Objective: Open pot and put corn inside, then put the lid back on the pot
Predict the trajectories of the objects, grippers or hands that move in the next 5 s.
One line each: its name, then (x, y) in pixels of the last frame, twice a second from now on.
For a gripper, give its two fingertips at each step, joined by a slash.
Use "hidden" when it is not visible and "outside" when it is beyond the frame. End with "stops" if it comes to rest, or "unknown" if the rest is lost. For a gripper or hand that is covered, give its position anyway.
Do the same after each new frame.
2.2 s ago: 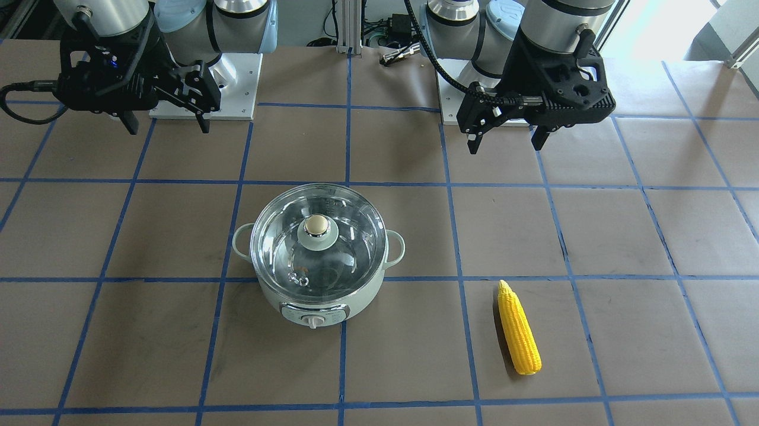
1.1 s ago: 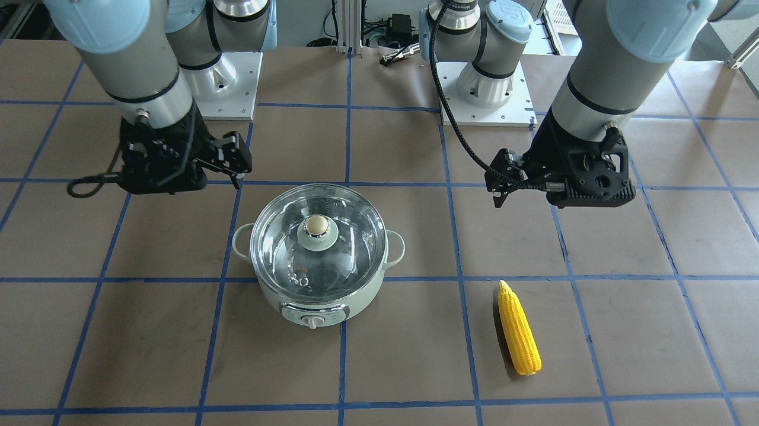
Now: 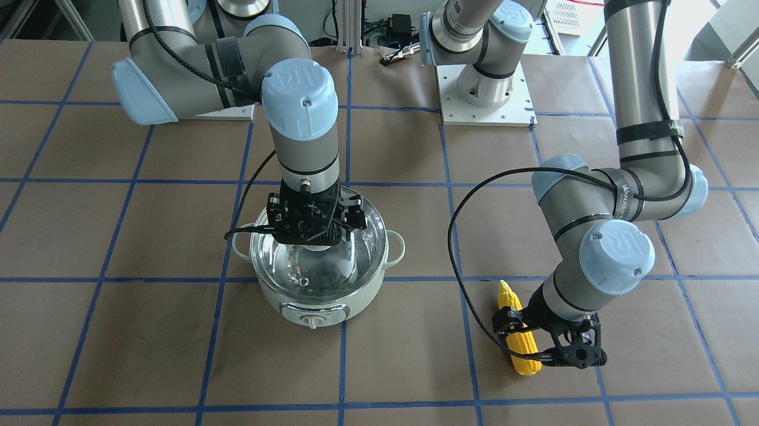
glass pot lid: (318, 240) (317, 237) (315, 235) (308, 230) (238, 209) (169, 189) (159, 186) (154, 185) stops
yellow corn cob: (518, 328) (526, 324) (533, 320) (535, 314) (484, 283) (432, 251) (394, 249) (358, 250) (321, 251) (314, 255) (307, 259)
robot's left gripper: (551, 332)/(504, 333) (548, 340)/(505, 343) (537, 333)/(506, 336) (547, 320)/(530, 322) (516, 275)/(498, 276) (443, 248)/(425, 249) (366, 231)/(347, 230) (340, 237)/(322, 236) (332, 250)/(315, 249) (323, 261)/(306, 260) (332, 260)/(292, 258)
robot's right gripper: (345, 241)/(294, 239) (340, 241)/(295, 238) (330, 241)/(303, 239) (324, 221)/(296, 219) (294, 199)/(264, 198) (181, 178)/(147, 180) (159, 175)/(124, 178) stops

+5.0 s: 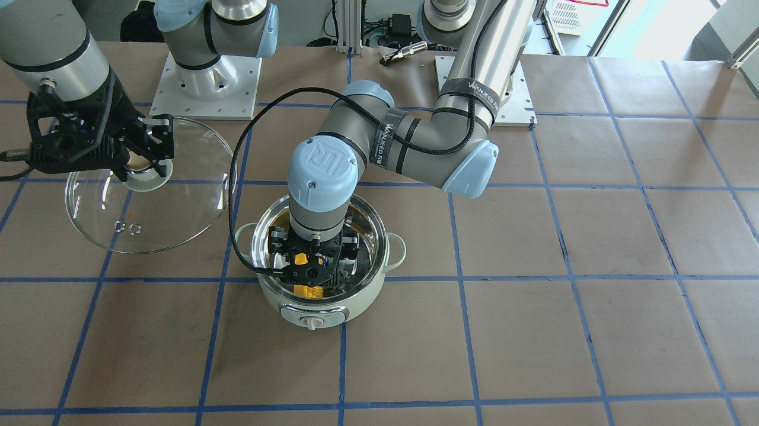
glass pot lid: (151, 185) (151, 185) (171, 187) (201, 193) (273, 218) (316, 235) (318, 238) stops
robot's left gripper: (332, 261)/(292, 259) (346, 220)/(296, 216) (392, 217)/(337, 214) (492, 160)/(431, 160) (548, 151)/(486, 150) (559, 159)/(498, 159) (556, 170)/(496, 170) (550, 174)/(492, 175) stops
robot's right gripper: (160, 174)/(125, 177) (160, 173)/(126, 176) (162, 174)/(128, 176) (228, 188)/(196, 187) (321, 220)/(292, 218) (328, 228)/(300, 227) (330, 237)/(303, 236) (331, 238)/(304, 237) stops

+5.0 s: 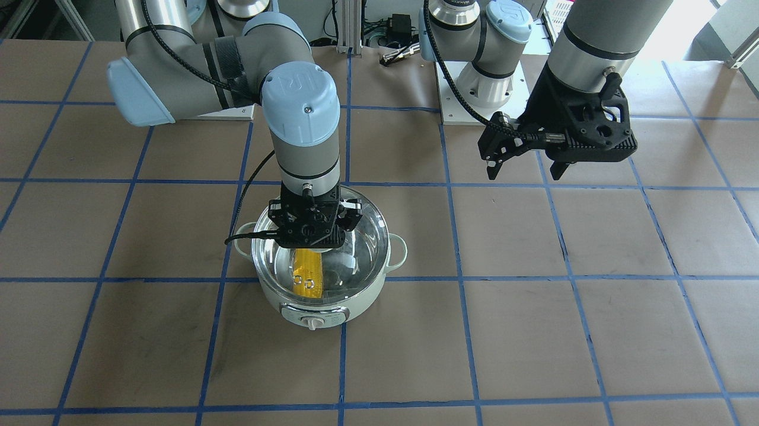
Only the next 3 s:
robot's right gripper: (331, 243)/(304, 243) (342, 243)/(291, 242) (337, 213)/(280, 213) (297, 174)/(237, 171) (207, 168)/(141, 164) (201, 158)/(135, 155) (202, 156)/(137, 152)

